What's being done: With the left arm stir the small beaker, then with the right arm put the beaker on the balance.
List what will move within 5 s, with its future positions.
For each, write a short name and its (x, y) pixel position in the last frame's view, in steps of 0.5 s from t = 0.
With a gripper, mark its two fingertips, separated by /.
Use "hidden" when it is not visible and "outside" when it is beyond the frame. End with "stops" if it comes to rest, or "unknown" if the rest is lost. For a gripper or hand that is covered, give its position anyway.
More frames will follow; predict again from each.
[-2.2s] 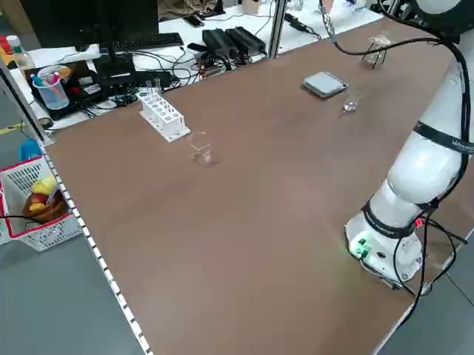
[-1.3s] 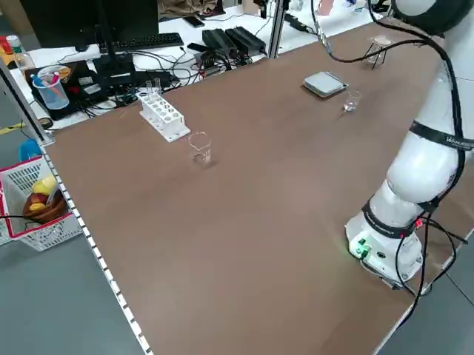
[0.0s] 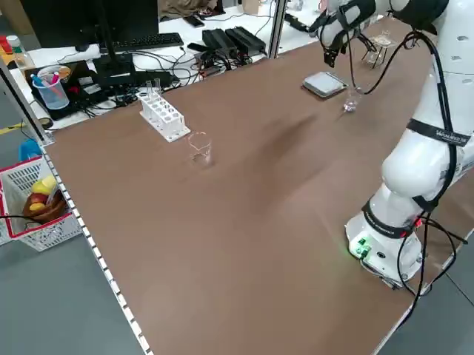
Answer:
glass stirring rod: (330, 75) (331, 82) (333, 87) (338, 91) (344, 95) (348, 97) stops
left gripper: (329, 66)/(333, 67) (330, 72)/(333, 73) (331, 78)/(335, 79) (337, 83)/(341, 85) (343, 89)/(346, 90) (346, 92)/(350, 93) (348, 91)/(352, 93) stops

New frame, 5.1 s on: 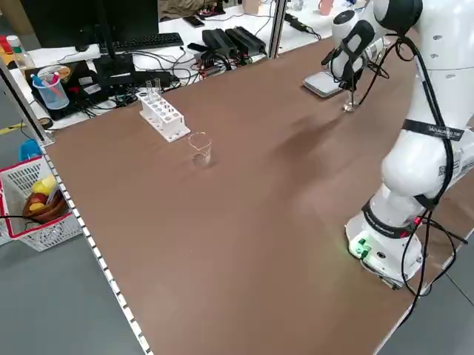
left gripper: (350, 89)/(354, 91) (350, 87)/(354, 88) (351, 84)/(354, 85) (352, 81)/(355, 83) (353, 78)/(356, 80) (355, 79)/(358, 81) (356, 80)/(360, 81) (358, 81)/(361, 82) stops

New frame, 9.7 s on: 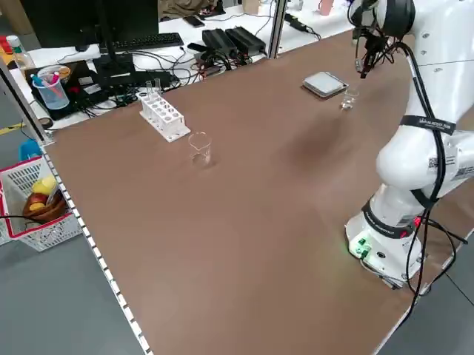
glass stirring rod: (356, 88) (358, 85) (359, 82) (350, 77) (326, 70) (302, 62) (260, 75) (215, 94) (210, 108) (205, 123) (200, 138)
left gripper: (361, 77)/(364, 78) (363, 74)/(366, 75) (364, 71)/(367, 72) (354, 66)/(357, 67) (328, 58)/(331, 60) (301, 51)/(305, 52) (259, 64)/(263, 65) (212, 82)/(216, 83) (206, 97)/(211, 98) (201, 112)/(205, 112) (196, 126)/(200, 127)

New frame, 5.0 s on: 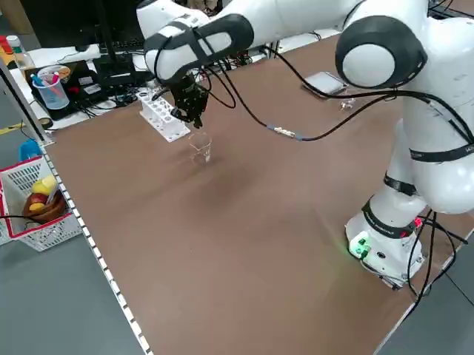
glass stirring rod: (200, 138) (199, 144) (199, 147) (199, 149) stops
left gripper: (196, 126)/(200, 127) (194, 133)/(199, 134) (189, 125)/(199, 123) (183, 113)/(199, 107) (179, 104)/(199, 95) outside outside outside outside outside outside
right gripper: outside outside outside outside (365, 64)/(380, 72) (363, 72)/(378, 80) (361, 79)/(375, 87) (359, 85)/(373, 94) (355, 90)/(370, 99) (354, 92)/(369, 101) (352, 93)/(367, 102)

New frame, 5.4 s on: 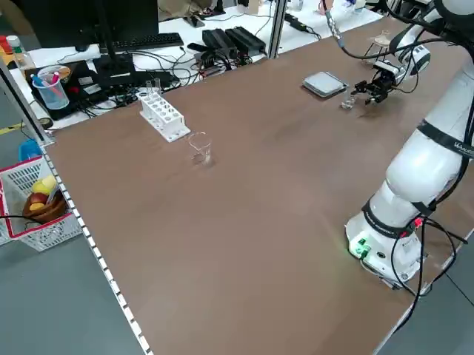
small glass beaker: (349, 99) (349, 100) (348, 102) (348, 103) (349, 103) (349, 104) (349, 104) (348, 102) (345, 91) (343, 80) (341, 71)
right gripper: (351, 94)/(366, 104) (350, 96)/(365, 106) (349, 98)/(364, 108) (349, 99)/(363, 109) (347, 97)/(361, 107) (346, 97)/(359, 106) (345, 97)/(356, 105) (344, 94)/(353, 101) (342, 83)/(351, 90) (340, 71)/(348, 79) (338, 62)/(347, 70)

